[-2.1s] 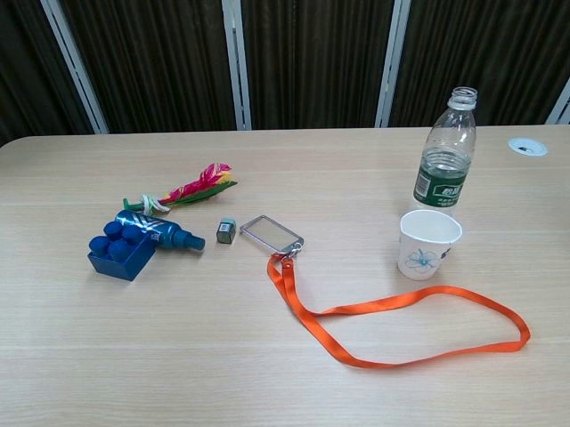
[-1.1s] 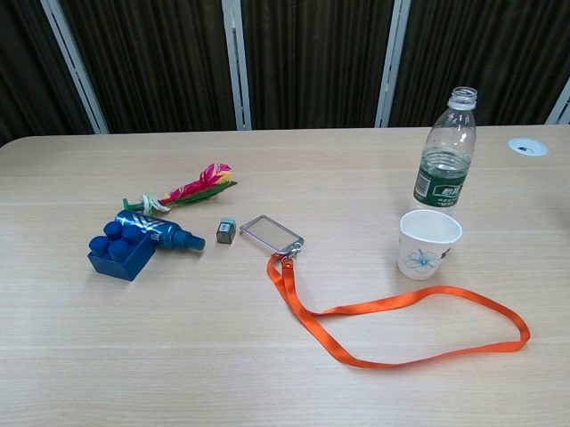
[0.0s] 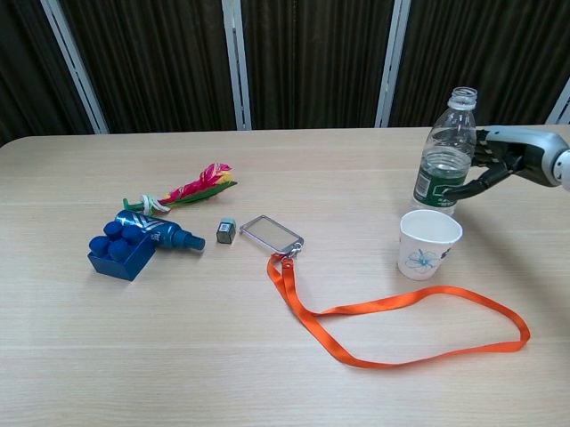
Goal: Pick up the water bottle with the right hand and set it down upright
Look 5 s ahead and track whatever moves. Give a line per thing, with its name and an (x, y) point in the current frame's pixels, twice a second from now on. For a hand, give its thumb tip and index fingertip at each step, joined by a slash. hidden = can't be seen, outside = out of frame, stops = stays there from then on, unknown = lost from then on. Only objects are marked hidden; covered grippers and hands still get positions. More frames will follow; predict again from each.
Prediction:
clear water bottle with green label: (446, 158) (446, 158) (438, 154) (451, 140) (517, 120) (539, 148) (534, 173) (530, 180) (525, 180) stops
right robot hand: (444, 195)/(438, 136) (420, 183)/(418, 131) (408, 173)/(412, 144) (419, 149)/(427, 127) (479, 142)/(491, 109) (511, 183)/(519, 114) (519, 205)/(502, 142) (522, 211)/(497, 152) (520, 210)/(492, 154) stops

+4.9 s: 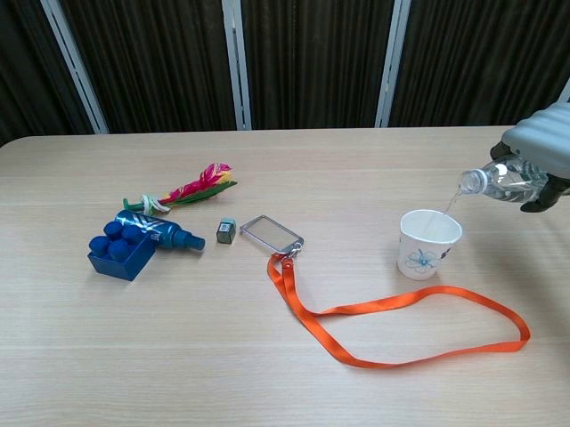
clear water bottle with green label: (524, 179) (523, 168) (526, 131) (504, 123) (493, 138) (490, 149) (495, 155) (497, 167) (503, 172) (505, 178) (506, 178)
right robot hand: (521, 208)/(492, 153) (508, 201)/(491, 140) (489, 158)/(508, 100) (464, 140)/(486, 103) (456, 144)/(477, 115) (454, 152)/(474, 125) (460, 154)/(469, 130) (464, 158)/(470, 130) (471, 166)/(477, 133) (477, 181)/(491, 123) (495, 206)/(496, 133)

